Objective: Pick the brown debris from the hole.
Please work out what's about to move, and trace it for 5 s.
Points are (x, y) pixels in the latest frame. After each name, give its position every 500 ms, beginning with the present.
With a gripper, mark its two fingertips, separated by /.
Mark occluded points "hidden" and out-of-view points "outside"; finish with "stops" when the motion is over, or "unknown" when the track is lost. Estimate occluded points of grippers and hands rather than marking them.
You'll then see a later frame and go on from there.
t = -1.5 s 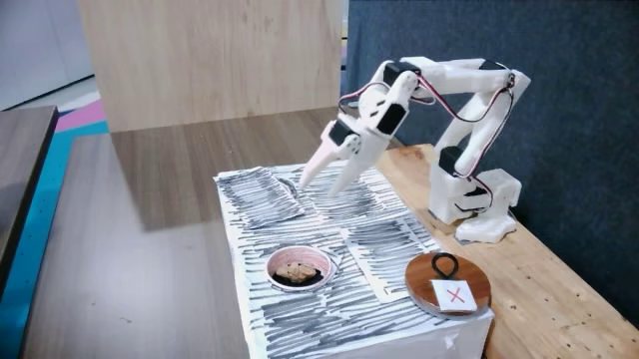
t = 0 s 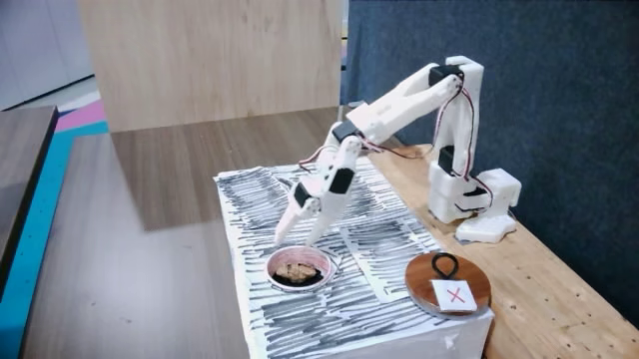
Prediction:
gripper: (297, 251)/(286, 237) (304, 268)/(293, 255) (296, 292)/(285, 279) (285, 273)/(277, 259) (271, 227)/(265, 214) (278, 232)/(269, 218) (281, 201)/(273, 189) (284, 210)/(277, 202) (306, 257)/(299, 251) (303, 265)/(296, 257) (303, 265)/(290, 253)

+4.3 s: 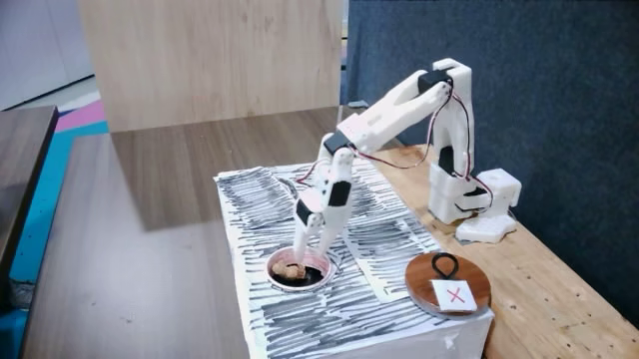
brown debris: (289, 270) (289, 270) (289, 270) (289, 270) (289, 270) (294, 275) (296, 276) stops
gripper: (310, 265)/(304, 258) (303, 265)/(292, 253) (305, 265)/(289, 255) (313, 278)/(295, 272) (298, 274)/(279, 268) (301, 287)/(282, 284) (285, 294)/(266, 290) (286, 295)/(267, 290) (291, 291)/(273, 286) (304, 294)/(285, 290) (304, 293)/(302, 292)

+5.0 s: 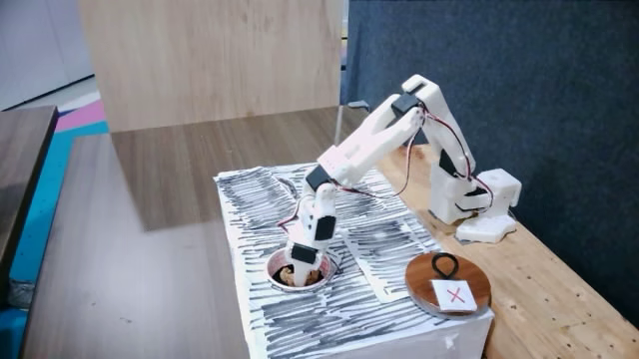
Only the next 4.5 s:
brown debris: (301, 276) (275, 236) (280, 149) (312, 124) (309, 104) (314, 115) (316, 114) (298, 223) (307, 234) (307, 234)
gripper: (304, 293)/(302, 292) (277, 259)/(275, 258) (274, 163)/(273, 161) (304, 137)/(303, 135) (292, 107)/(291, 106) (302, 125)/(301, 123) (305, 121)/(305, 119) (303, 124)/(296, 103) stops

